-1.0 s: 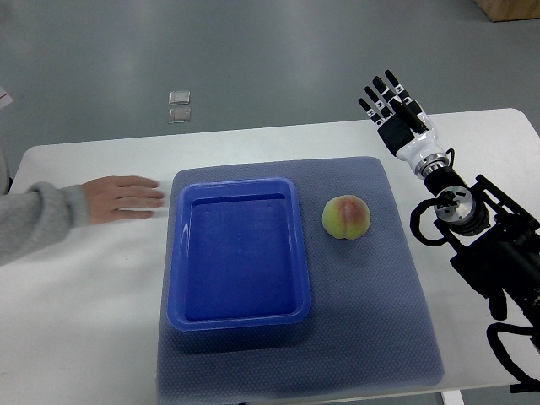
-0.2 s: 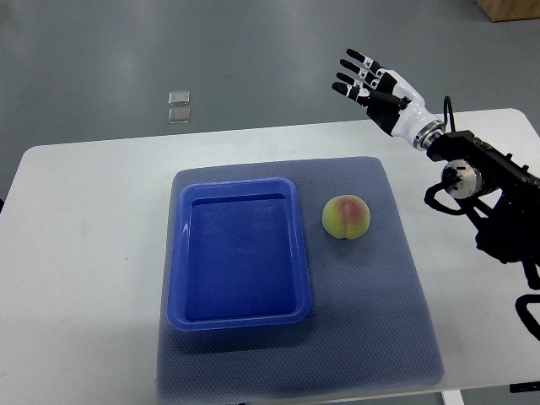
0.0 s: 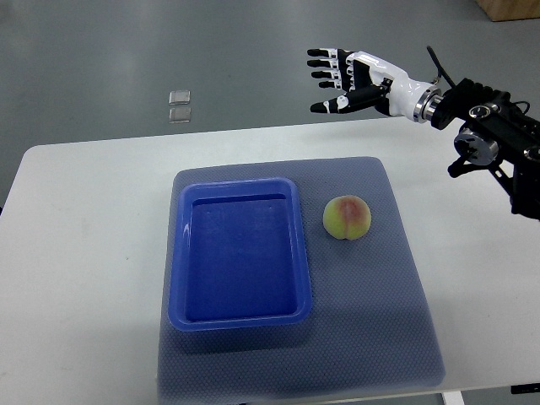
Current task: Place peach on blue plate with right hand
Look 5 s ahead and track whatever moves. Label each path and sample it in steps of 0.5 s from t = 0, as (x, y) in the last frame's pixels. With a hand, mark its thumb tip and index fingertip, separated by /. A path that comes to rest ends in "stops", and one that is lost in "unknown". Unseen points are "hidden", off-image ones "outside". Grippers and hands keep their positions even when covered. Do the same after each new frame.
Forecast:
yellow-red peach: (347, 217) (347, 217) (347, 217) (347, 217) (347, 219) (350, 166) (306, 147) (226, 180) (221, 207) (236, 232) (235, 250)
right hand (black-and-white robot): (312, 108)/(309, 52) (386, 141)/(348, 100) (370, 192)/(323, 154) (362, 233)/(318, 196) (355, 240)/(322, 209) (358, 191)/(323, 160) (316, 174)/(276, 143) (239, 207)/(197, 177) (230, 231)/(195, 201) (244, 254)/(212, 224) (251, 267)/(211, 232)

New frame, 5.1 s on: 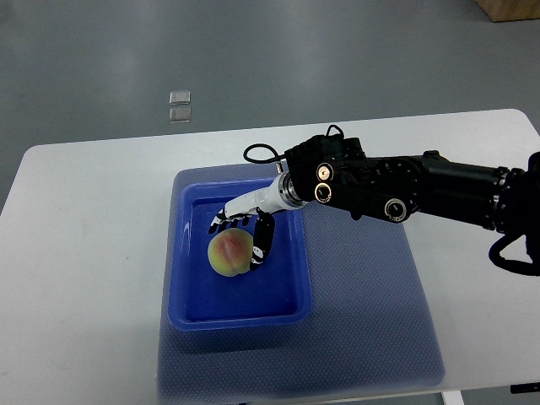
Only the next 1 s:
right hand (black-and-white robot): (253, 268)/(210, 232) (253, 179)/(215, 135) (330, 46)/(310, 1)

